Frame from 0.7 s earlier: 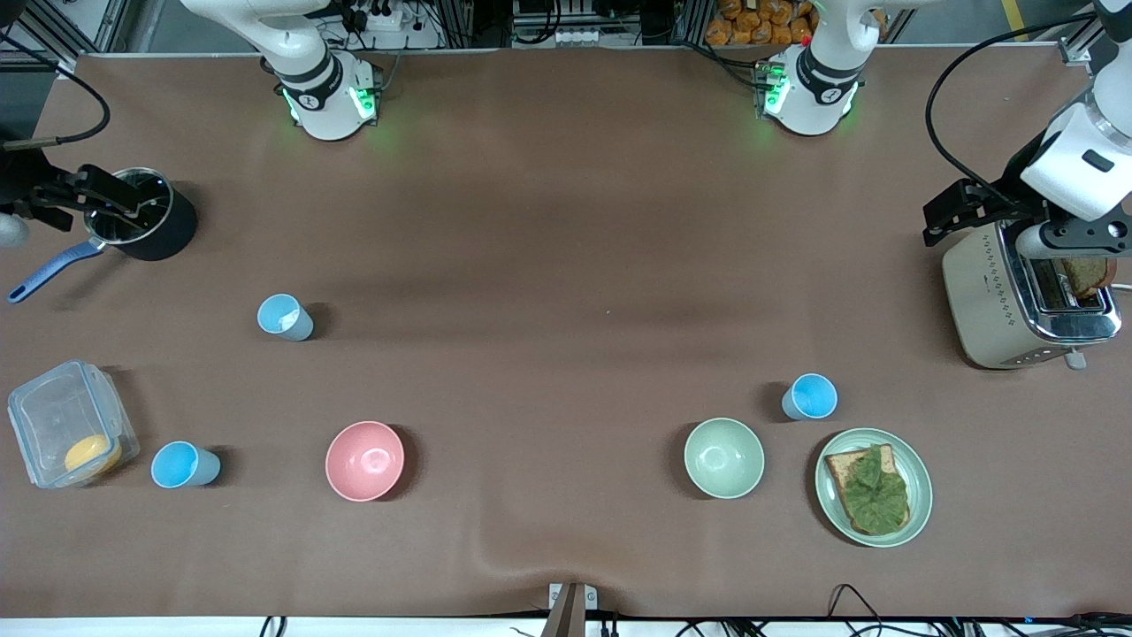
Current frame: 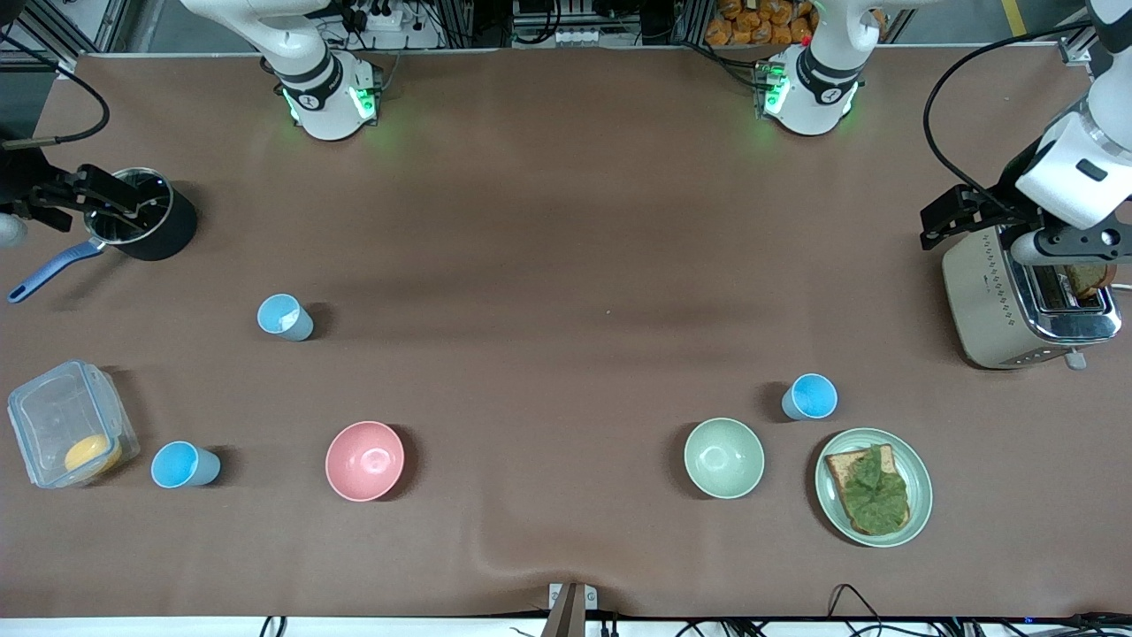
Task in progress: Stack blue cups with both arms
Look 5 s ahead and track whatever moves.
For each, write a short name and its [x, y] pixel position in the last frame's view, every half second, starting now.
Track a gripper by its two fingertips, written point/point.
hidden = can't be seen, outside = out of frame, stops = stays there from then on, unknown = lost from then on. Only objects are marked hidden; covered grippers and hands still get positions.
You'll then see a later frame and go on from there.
pale blue cup: [285, 317] [285, 317] [285, 317] [285, 317] [285, 317] [285, 317] [285, 317] [373, 303] [466, 289] [574, 275] [590, 278]
bright blue cup: [808, 396] [808, 396] [808, 396] [808, 396] [808, 396] [808, 396] [808, 396] [815, 397] [820, 397] [812, 388] [777, 355]
robot's left gripper: [926, 244]/[998, 244] [913, 264]/[982, 263] [896, 295]/[960, 294] [864, 352]/[923, 351] [830, 391]/[882, 390] [815, 393]/[864, 392] [808, 393]/[846, 393] [823, 398]/[827, 398] [838, 400]/[839, 400] [833, 390]/[834, 390] [781, 358]/[783, 357]
robot's right gripper: [74, 225]/[145, 223] [92, 233]/[161, 230] [161, 272]/[220, 270] [206, 293]/[255, 291] [218, 303]/[262, 301] [231, 313]/[267, 311] [258, 317]/[271, 316] [309, 321]/[310, 321] [449, 287]/[450, 287] [553, 273]/[554, 274] [586, 280]/[587, 280]

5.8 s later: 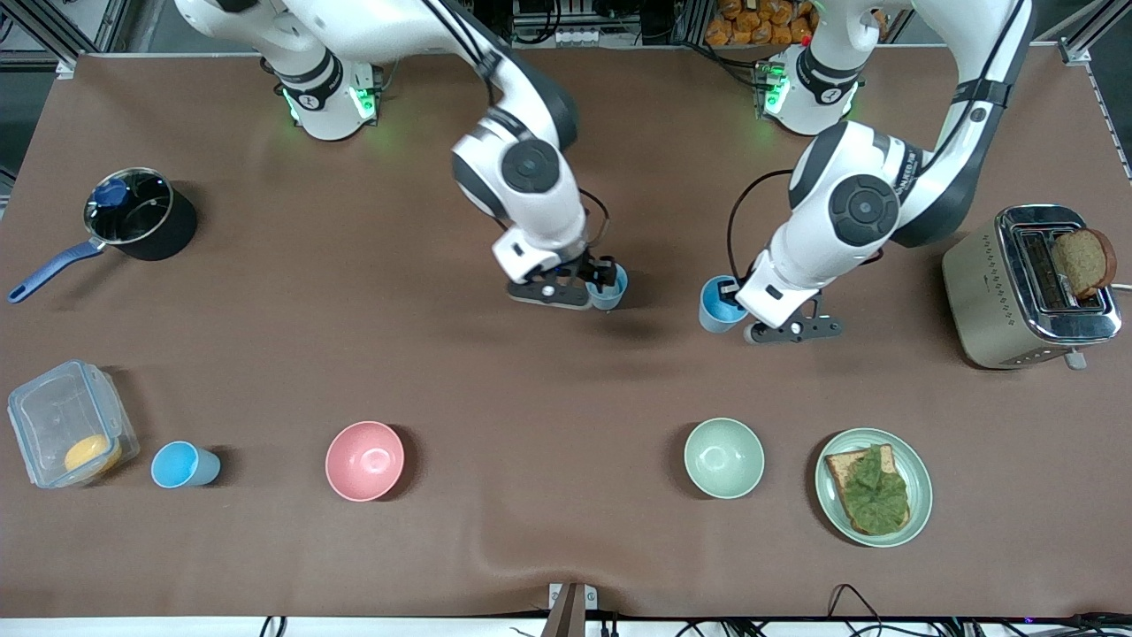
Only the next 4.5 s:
bright blue cup: [722, 303] [662, 283] [609, 271] stops
robot's left gripper: [740, 304]/[742, 304] [679, 284]/[681, 284] [627, 268]/[629, 268] [619, 265]/[621, 265] [621, 270]/[627, 270] [630, 299]/[676, 293] [800, 328]/[862, 315] [878, 296]/[948, 287] [942, 230]/[1020, 231] [946, 210]/[1024, 211]
robot's right gripper: [557, 282]/[599, 288] [410, 265]/[470, 269] [214, 261]/[277, 257] [113, 250]/[180, 247] [78, 248]/[151, 247] [79, 248]/[152, 246] [89, 250]/[159, 247] [105, 256]/[174, 253] [109, 254]/[178, 250] [114, 253]/[183, 249]

